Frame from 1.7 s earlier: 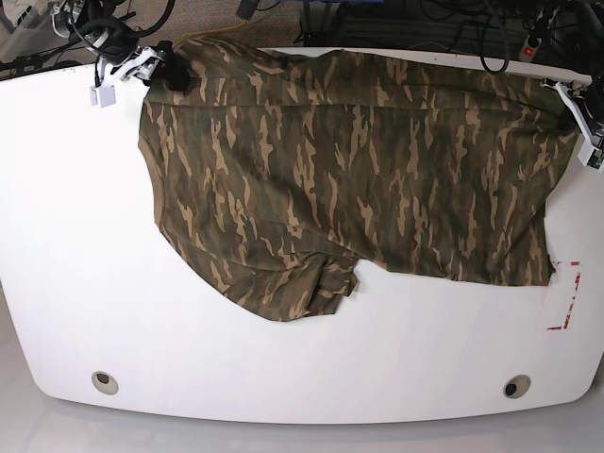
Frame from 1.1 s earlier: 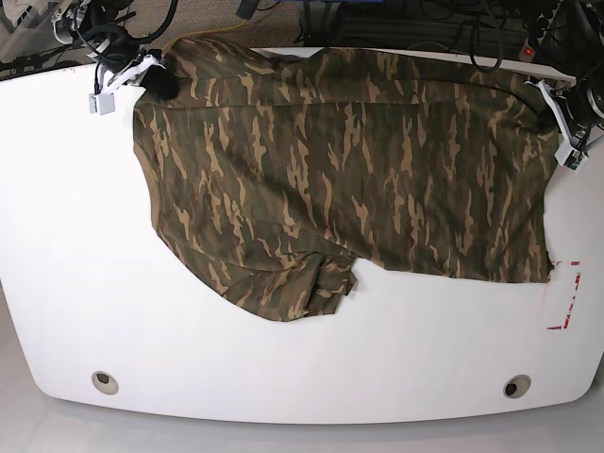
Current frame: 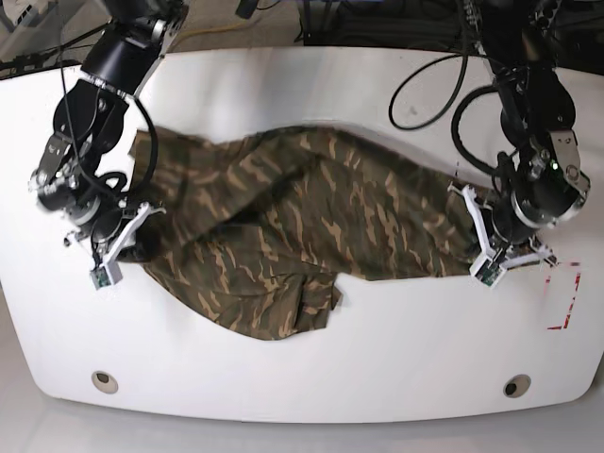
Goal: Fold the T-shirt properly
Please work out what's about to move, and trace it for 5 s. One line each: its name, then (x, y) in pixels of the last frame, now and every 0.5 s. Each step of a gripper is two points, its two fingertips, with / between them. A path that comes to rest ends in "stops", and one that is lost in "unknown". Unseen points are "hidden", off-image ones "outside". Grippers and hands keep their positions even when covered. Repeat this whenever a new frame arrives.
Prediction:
camouflage T-shirt: (293, 223) (303, 275) (312, 327) (310, 316) (299, 239) (301, 214) (302, 206) (281, 230) (303, 309) (323, 328) (317, 292)
robot's left gripper: (472, 260)/(472, 259) (541, 407)/(540, 407) outside (535, 362)/(534, 361) (505, 205)/(505, 205) (522, 106)/(522, 106) (526, 118)/(525, 117) (481, 243)/(481, 243) (501, 367)/(500, 367) outside (551, 427)/(551, 426)
robot's right gripper: (144, 255)/(143, 255) (97, 394)/(96, 394) outside (80, 301)/(79, 301) (118, 192)/(117, 192) (128, 129)/(128, 129) (133, 118)/(132, 118) (109, 198)/(108, 198) (81, 314)/(80, 315) outside (62, 370)/(61, 370)

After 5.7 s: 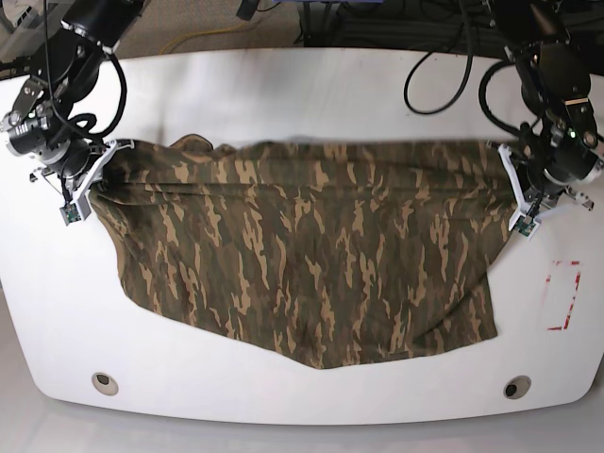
camouflage T-shirt: (309, 242) (327, 191) (331, 185) (332, 196) (337, 210) (334, 212) (334, 212) (334, 212) (334, 212) (334, 213) (336, 218)
robot's left gripper: (518, 204)/(518, 203) (533, 114)/(532, 114) (540, 127)/(540, 126) (545, 158)/(544, 158) (555, 190)/(555, 190) (559, 200)/(531, 196) (583, 190)/(540, 182) (569, 179)/(527, 166) (544, 194)/(501, 177) (520, 193)/(478, 177) (525, 194)/(483, 175)
robot's right gripper: (106, 189)/(105, 189) (120, 109)/(119, 109) (124, 111)/(123, 111) (124, 138)/(123, 138) (127, 171)/(126, 171) (138, 184)/(115, 180) (146, 131)/(126, 128) (180, 124)/(160, 123) (209, 131)/(199, 132) (202, 126)/(202, 126) (195, 183)/(194, 183)

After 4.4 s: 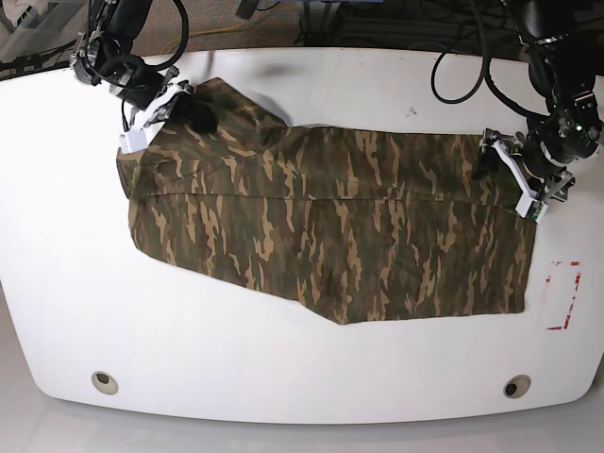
camouflage T-shirt: (334, 212) (336, 217) (336, 224) (336, 224) (336, 226) stops
robot's left gripper: (521, 202)/(478, 186) (524, 193)/(482, 175) (524, 193)/(483, 174) (525, 194)/(483, 175) (527, 202)/(485, 182) (526, 199)/(484, 179) (526, 199)/(484, 179) (527, 198)/(485, 178) (527, 198)/(485, 178) (548, 218)/(502, 207) (564, 169)/(520, 163)
robot's right gripper: (207, 128)/(206, 128) (195, 165)/(195, 165) (180, 214)/(179, 214) (163, 230)/(158, 230) (174, 173)/(152, 176) (187, 161)/(186, 161) (162, 212)/(162, 212) (168, 218)/(167, 218) (134, 208)/(116, 207) (120, 177)/(101, 179) (132, 169)/(112, 170)

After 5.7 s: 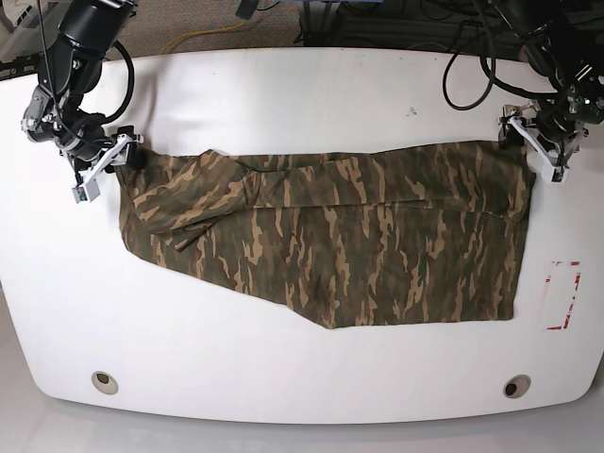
camouflage T-shirt: (335, 230) (335, 231) (334, 232) (334, 232) (333, 232) (333, 232) (333, 232) (336, 231) (334, 190) (329, 161) (326, 151)
robot's left gripper: (535, 155)/(505, 152) (518, 163)/(517, 162) (540, 230)/(540, 230) (535, 235)/(528, 233) (568, 223)/(523, 217) (542, 214)/(497, 197) (536, 211)/(493, 198) (516, 206)/(507, 203) (512, 145)/(510, 144) (515, 116)/(495, 103) (546, 150)/(505, 126)
robot's right gripper: (139, 168)/(119, 169) (139, 168)/(119, 169) (139, 169)/(119, 170) (139, 169)/(119, 170) (131, 177)/(112, 177) (126, 175)/(107, 175) (128, 173)/(109, 171) (131, 171)/(127, 171) (112, 148)/(110, 148) (102, 115)/(99, 115) (108, 140)/(79, 143)

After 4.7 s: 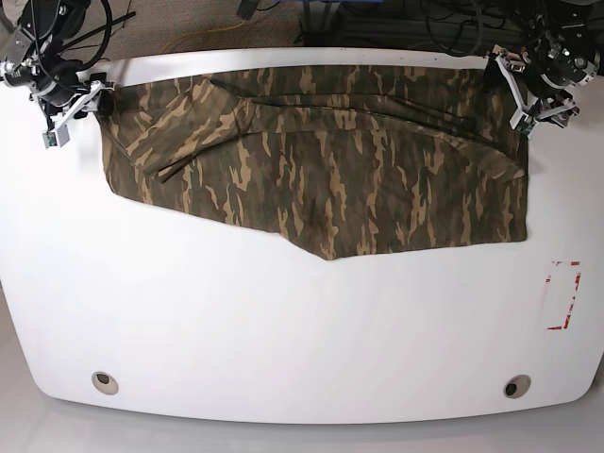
camouflage T-shirt: (327, 151) (326, 151) (326, 151) (331, 154) (336, 158) stops
robot's left gripper: (526, 123)/(488, 99) (541, 178)/(500, 154) (516, 198)/(479, 173) (496, 179)/(494, 178) (521, 194)/(520, 193) (538, 189)/(523, 180) (565, 215)/(523, 200) (571, 222)/(530, 210) (561, 237)/(522, 232) (554, 240)/(518, 244) (546, 252)/(512, 257)
robot's right gripper: (106, 115)/(84, 115) (122, 161)/(94, 165) (144, 164)/(119, 166) (132, 168)/(132, 168) (113, 178)/(112, 178) (124, 178)/(111, 179) (145, 214)/(120, 214) (189, 225)/(165, 227) (216, 210)/(192, 214) (205, 205)/(198, 207) (212, 202)/(205, 205)

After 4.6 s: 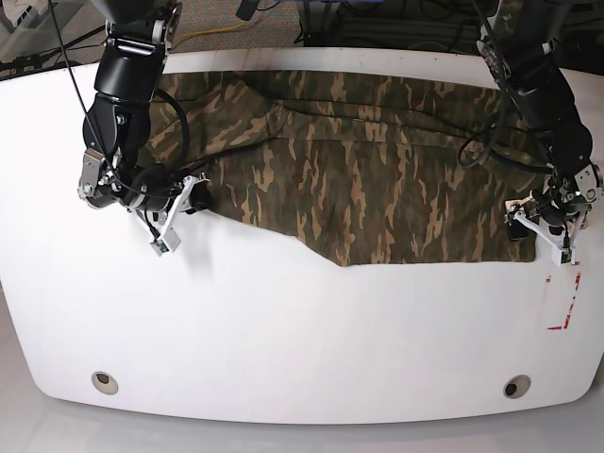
camouflage T-shirt: (341, 160) (341, 160) (341, 160) (343, 161) (343, 151) (340, 137) stops
robot's left gripper: (554, 240)/(519, 246) (535, 256)/(501, 258) (514, 255)/(514, 255) (514, 250)/(513, 250) (526, 229)/(525, 228) (527, 221)/(526, 221) (515, 220)/(514, 220) stops
robot's right gripper: (207, 205)/(200, 207) (213, 202)/(205, 205) (214, 203)/(204, 206) (207, 216)/(206, 217) (202, 179)/(201, 179) (210, 149)/(191, 160) (186, 217)/(167, 223) (203, 208)/(185, 214) (204, 183)/(186, 193) (211, 176)/(193, 184) (223, 188)/(205, 195)

